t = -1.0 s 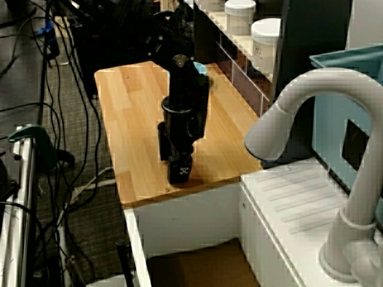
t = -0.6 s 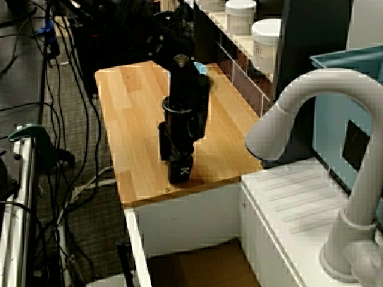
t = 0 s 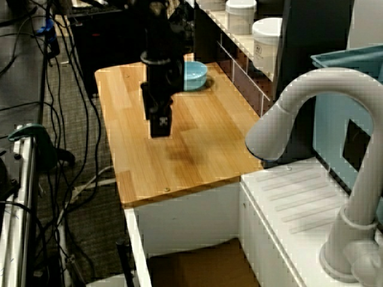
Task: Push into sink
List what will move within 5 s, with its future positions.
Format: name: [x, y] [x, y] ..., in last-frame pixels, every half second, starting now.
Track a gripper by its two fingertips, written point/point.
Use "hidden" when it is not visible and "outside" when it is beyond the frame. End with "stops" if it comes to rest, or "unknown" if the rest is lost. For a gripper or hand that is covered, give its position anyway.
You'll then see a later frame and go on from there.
light blue bowl: [188, 76] [188, 76] [188, 76] [188, 76] [188, 76] [187, 77] [183, 85] [174, 107] [181, 131] [206, 161] [194, 199]
black robot gripper: [160, 136]/[154, 119] [174, 110]/[170, 97] [178, 96]/[176, 84] [178, 90]/[175, 78] [179, 93]/[177, 80] [181, 98]/[180, 83] [180, 109]/[179, 93] [176, 135]/[174, 117] [192, 165]/[184, 143] [220, 203]/[207, 177] [196, 242]/[189, 215]

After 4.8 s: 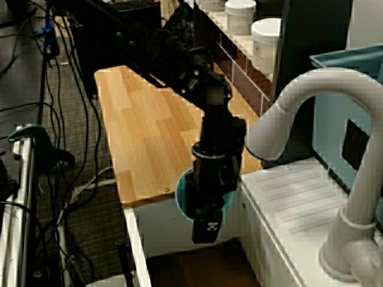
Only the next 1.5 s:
light blue bowl: [203, 195] [181, 204] [177, 207] [178, 207]
black robot gripper: [204, 242]/[196, 214] [184, 243]/[178, 216] [179, 244]/[174, 216] [179, 243]/[174, 216]

